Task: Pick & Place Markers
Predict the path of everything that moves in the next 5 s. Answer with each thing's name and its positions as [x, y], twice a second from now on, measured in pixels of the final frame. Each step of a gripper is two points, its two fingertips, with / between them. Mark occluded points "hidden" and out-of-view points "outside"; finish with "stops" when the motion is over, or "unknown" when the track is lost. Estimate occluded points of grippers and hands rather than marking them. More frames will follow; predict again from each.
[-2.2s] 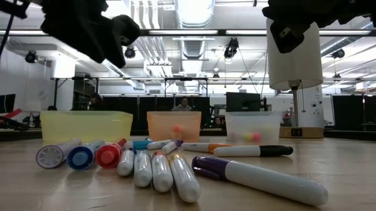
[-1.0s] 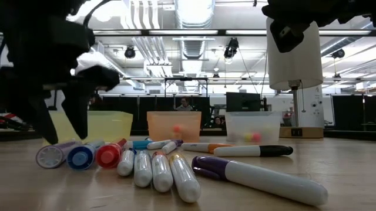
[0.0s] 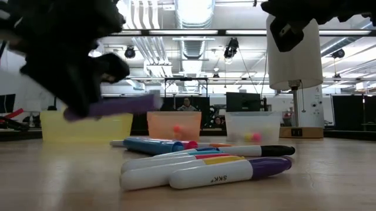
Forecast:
thick purple marker: [113, 107] [153, 76] [170, 67] [172, 62] [175, 57] [178, 56] [197, 66] [236, 70] [251, 98] [251, 125] [250, 136]
robot's left gripper: [97, 110]/[91, 109] [142, 73]/[139, 70] [156, 69]/[154, 67] [158, 63]/[156, 60] [157, 62]/[156, 60] [159, 60]/[157, 57] [165, 64]/[166, 58] [161, 63]/[161, 59] [159, 65]/[160, 61] [159, 65]/[160, 60] [149, 82]/[140, 81]
robot's right gripper: [266, 0]/[262, 7] [254, 15]/[248, 27] [212, 30]/[211, 45] [203, 51]/[204, 61] [204, 50]/[204, 60] [200, 47]/[200, 51] [211, 62]/[211, 65] [248, 63]/[251, 64] [253, 97]/[256, 97] [251, 110]/[261, 108] [246, 94]/[256, 93]

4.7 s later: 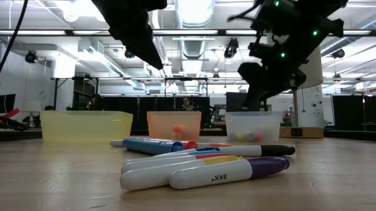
thick blue marker: [152, 147] [152, 147] [152, 147] [156, 146] [167, 109] [180, 63] [191, 47] [195, 39] [198, 35] [197, 36] [203, 53]
white marker with orange cap: [209, 147] [209, 147] [209, 147] [222, 146] [232, 145] [241, 145] stops
robot's left gripper: [159, 65]/[158, 61] [145, 95]/[133, 96] [142, 128]/[126, 129] [139, 147]/[131, 149] [143, 117]/[140, 116] [162, 70]/[159, 68] [173, 54]/[171, 52] [177, 48]/[175, 46] [179, 44]/[177, 42] [179, 46]/[177, 42] [182, 51]/[180, 46]
robot's right gripper: [247, 102]/[258, 100] [246, 91]/[256, 90] [241, 77]/[250, 79] [240, 77]/[250, 78] [239, 76]/[249, 78] [240, 66]/[247, 69] [239, 52]/[239, 59] [238, 21]/[230, 38] [217, 24]/[215, 35] [216, 29]/[216, 31] [219, 46]/[218, 48]

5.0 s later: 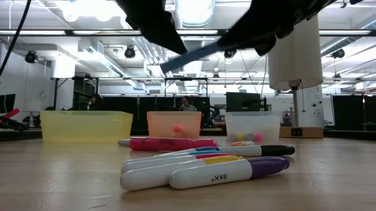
thick blue marker: [203, 53] [228, 92] [250, 96] [251, 116] [252, 129] stops
thick red marker: [173, 144] [168, 145] [174, 144] [172, 145] [172, 145] [172, 144] [169, 145] [177, 137] [193, 113] [204, 83] [215, 52]
robot's left gripper: [182, 51]/[180, 46] [182, 50]/[180, 45] [177, 54]/[175, 49] [177, 54]/[176, 49] [173, 61]/[171, 57] [163, 95]/[157, 94] [145, 144]/[135, 146] [149, 142]/[146, 142] [164, 119]/[162, 119] [185, 87]/[184, 87] [197, 54]/[196, 53]
robot's right gripper: [219, 46]/[218, 48] [236, 85]/[238, 85] [255, 89]/[258, 89] [255, 93]/[263, 92] [253, 92]/[266, 89] [241, 67]/[251, 65] [239, 61]/[248, 60] [243, 68]/[251, 67] [250, 75]/[251, 74] [234, 35]/[229, 43] [234, 47]/[230, 51]

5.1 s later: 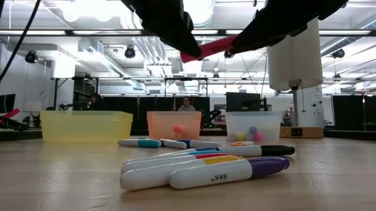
thick red marker: [217, 46] [217, 46] [223, 68] [228, 85] [247, 96] [252, 110] [253, 123] stops
white marker with black cap: [255, 151] [255, 151] [255, 151] [255, 151] [255, 151] [255, 151] [255, 151] [255, 151] [255, 151] [255, 151] [244, 149]
robot's left gripper: [197, 55]/[196, 53] [197, 55]/[196, 54] [195, 59]/[195, 56] [194, 55]/[195, 53] [191, 54]/[192, 52] [189, 56]/[190, 54] [186, 66]/[190, 56] [183, 131]/[192, 123] [178, 143]/[186, 136] [175, 87]/[180, 69] [149, 99]/[148, 86]
robot's right gripper: [234, 47]/[230, 52] [231, 46]/[229, 48] [229, 51]/[228, 53] [237, 84]/[238, 84] [251, 97]/[254, 97] [249, 100]/[259, 98] [251, 96]/[259, 94] [263, 88]/[264, 86] [285, 65]/[273, 79] [290, 161]/[276, 153] [262, 158]/[261, 157]

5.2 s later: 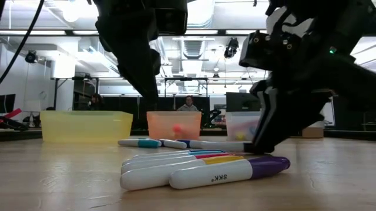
white marker with black cap: [237, 147] [211, 98] [201, 82] [197, 77] [179, 86] [134, 76] [107, 95] [86, 122] [73, 138] stops
robot's left gripper: [153, 98]/[151, 86] [180, 83]/[175, 71] [185, 81]/[182, 69] [185, 78]/[185, 73] [173, 85]/[173, 84] [125, 73]/[125, 74] [91, 86]/[91, 87] [86, 101]/[87, 103] [89, 101]/[92, 104] [125, 81]/[129, 79] [152, 18]/[152, 4]
robot's right gripper: [258, 152]/[257, 152] [233, 102]/[232, 103] [220, 85]/[220, 85] [216, 82]/[215, 82] [218, 77]/[216, 81] [223, 79]/[218, 85] [223, 79]/[218, 85] [223, 79]/[218, 85] [232, 90]/[225, 92] [250, 129]/[243, 121] [260, 149]/[250, 143]

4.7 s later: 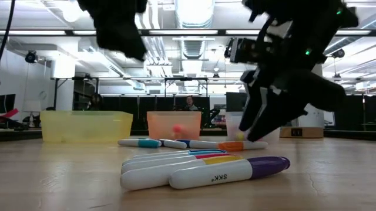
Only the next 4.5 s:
white marker with orange cap: [243, 145] [243, 146] [247, 147] [246, 148] [247, 144] [225, 115] [194, 62] [174, 28] [169, 23] [164, 17]
robot's left gripper: [142, 58]/[145, 51] [153, 10]/outside [156, 5]/outside [157, 4]/outside [157, 4]/outside [158, 5]/outside [162, 14]/[160, 2] [162, 15]/[161, 3] [163, 14]/[161, 2] [164, 14]/[163, 10]
robot's right gripper: [250, 139]/[242, 130] [259, 148]/[254, 145] [260, 144]/[260, 144] [264, 151]/[261, 150] [267, 164]/[266, 163] [238, 121]/[238, 121] [195, 57]/[195, 58] [181, 27]/[181, 28] [177, 24]/[177, 24] [171, 19]/[172, 20]

